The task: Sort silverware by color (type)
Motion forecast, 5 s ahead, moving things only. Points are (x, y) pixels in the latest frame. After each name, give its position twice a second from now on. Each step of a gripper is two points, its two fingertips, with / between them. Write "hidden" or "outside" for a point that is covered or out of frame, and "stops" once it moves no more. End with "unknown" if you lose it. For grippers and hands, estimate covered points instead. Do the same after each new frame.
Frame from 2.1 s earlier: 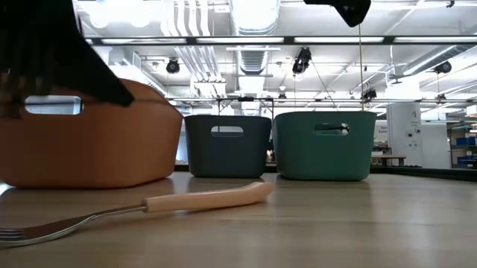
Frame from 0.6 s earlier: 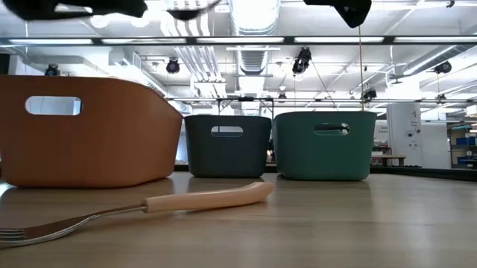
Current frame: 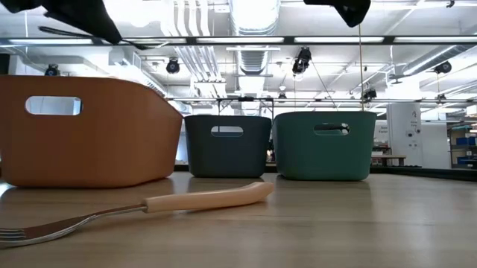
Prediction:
dark metal fork: (93, 37) (93, 60) (67, 78) (91, 92) (93, 112) (91, 119) (93, 123) (95, 125) hidden hidden hidden
robot's left gripper: (118, 42)/(118, 42) (110, 73)/(110, 73) (92, 92)/(92, 92) (117, 100)/(117, 100) (112, 123)/(112, 123) (113, 127)/(113, 127) (116, 132)/(116, 132) (119, 131)/(119, 131) (123, 130)/(123, 130) (121, 133)/(121, 133) (126, 133)/(126, 133)
robot's right gripper: outside/(304, 2) outside/(301, 8) (286, 23)/(290, 29) (282, 31)/(287, 35) (280, 33)/(285, 37) (280, 34)/(285, 38) stops

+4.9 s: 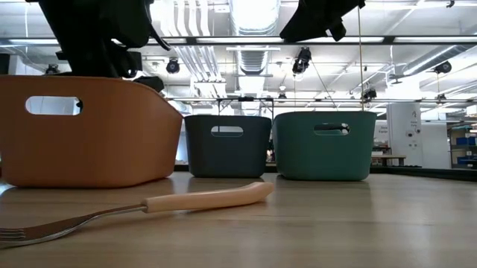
robot's left gripper: (124, 133)/(124, 133) (122, 136)/(122, 136) (119, 138)/(119, 138) (117, 139)/(117, 139) (115, 149)/(115, 149) (109, 156)/(110, 156) (112, 156)/(113, 156) (112, 156)/(113, 156) (113, 156)/(113, 156) (110, 156)/(115, 156) (108, 127)/(117, 130)

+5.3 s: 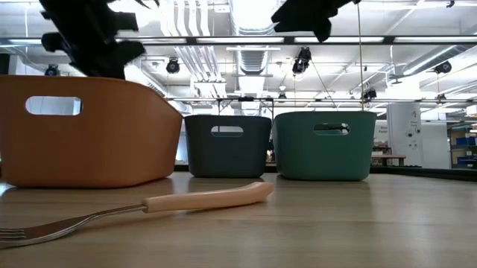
fork with peach handle: (137, 208) (137, 208) (137, 208) (137, 208) (137, 208) (137, 208) (138, 208) (140, 208) (145, 208) (148, 205) (162, 199)
robot's left gripper: (117, 94)/(124, 97) (121, 31)/(122, 28) (102, 12)/(99, 6) outside outside outside outside outside outside outside outside
robot's right gripper: (272, 22)/(274, 30) (248, 42)/(248, 49) (203, 62)/(202, 68) (189, 124)/(187, 123) (187, 129)/(182, 129) (169, 189)/(164, 186) (167, 188)/(161, 184) (172, 185)/(165, 181) (193, 201)/(184, 197) (191, 240)/(186, 238) (200, 198)/(198, 199)

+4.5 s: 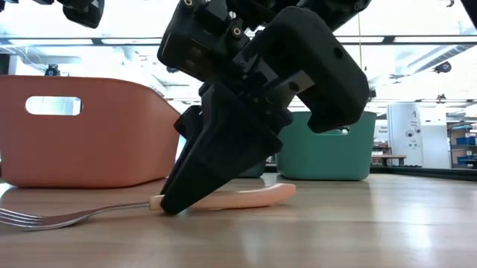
fork with peach handle: (148, 205) (162, 199) (216, 60) (247, 41) (283, 85) (295, 101) (307, 116) (315, 125) (323, 134) hidden hidden
robot's left gripper: outside outside outside outside outside (154, 9)/(153, 9) (154, 16)/(155, 17) stops
robot's right gripper: (191, 240)/(186, 238) (200, 198)/(198, 199) (214, 52)/(213, 55) (239, 38)/(240, 40) (275, 86)/(276, 87) (291, 107)/(293, 107) (299, 121)/(301, 121) (315, 137)/(317, 137) (317, 140)/(320, 141) (312, 150)/(314, 150) (311, 154)/(314, 154)

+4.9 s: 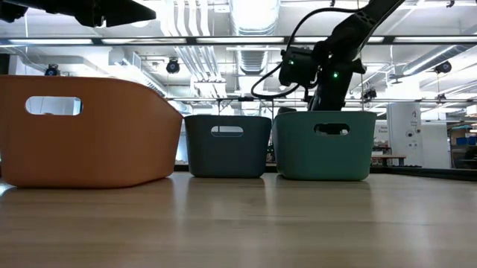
robot's left gripper: (155, 14)/(155, 15) (155, 14)/(155, 15) (155, 14)/(155, 15) (155, 14)/(155, 15) (155, 14)/(155, 15) (155, 10)/(155, 11) outside (149, 9)/(145, 5) (73, 3)/outside outside outside
robot's right gripper: (311, 154)/(314, 154) (312, 157)/(315, 157) (313, 159)/(315, 159) (312, 159)/(315, 160) (309, 159)/(318, 159) (304, 134)/(312, 135) (301, 95)/(307, 96) (290, 71)/(296, 73) (276, 47)/(280, 50) (278, 30)/(281, 34) (281, 21)/(284, 26)

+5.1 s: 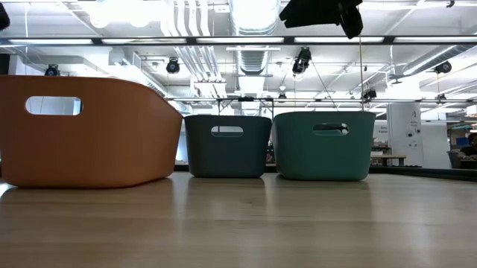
dark metal fork: hidden hidden hidden hidden hidden hidden hidden hidden hidden (134, 4) (133, 42)
robot's left gripper: outside outside outside outside outside (30, 9)/(30, 9) outside outside outside outside (146, 28)/(146, 28)
robot's right gripper: (281, 21)/(284, 26) (281, 21)/(284, 26) (281, 21)/(284, 26) (281, 21)/(284, 26) (281, 23)/(285, 28) (281, 23)/(285, 28) (281, 22)/(284, 27) (281, 28)/(284, 32) outside/(256, 2) (225, 11)/(230, 17) (229, 32)/(235, 37)

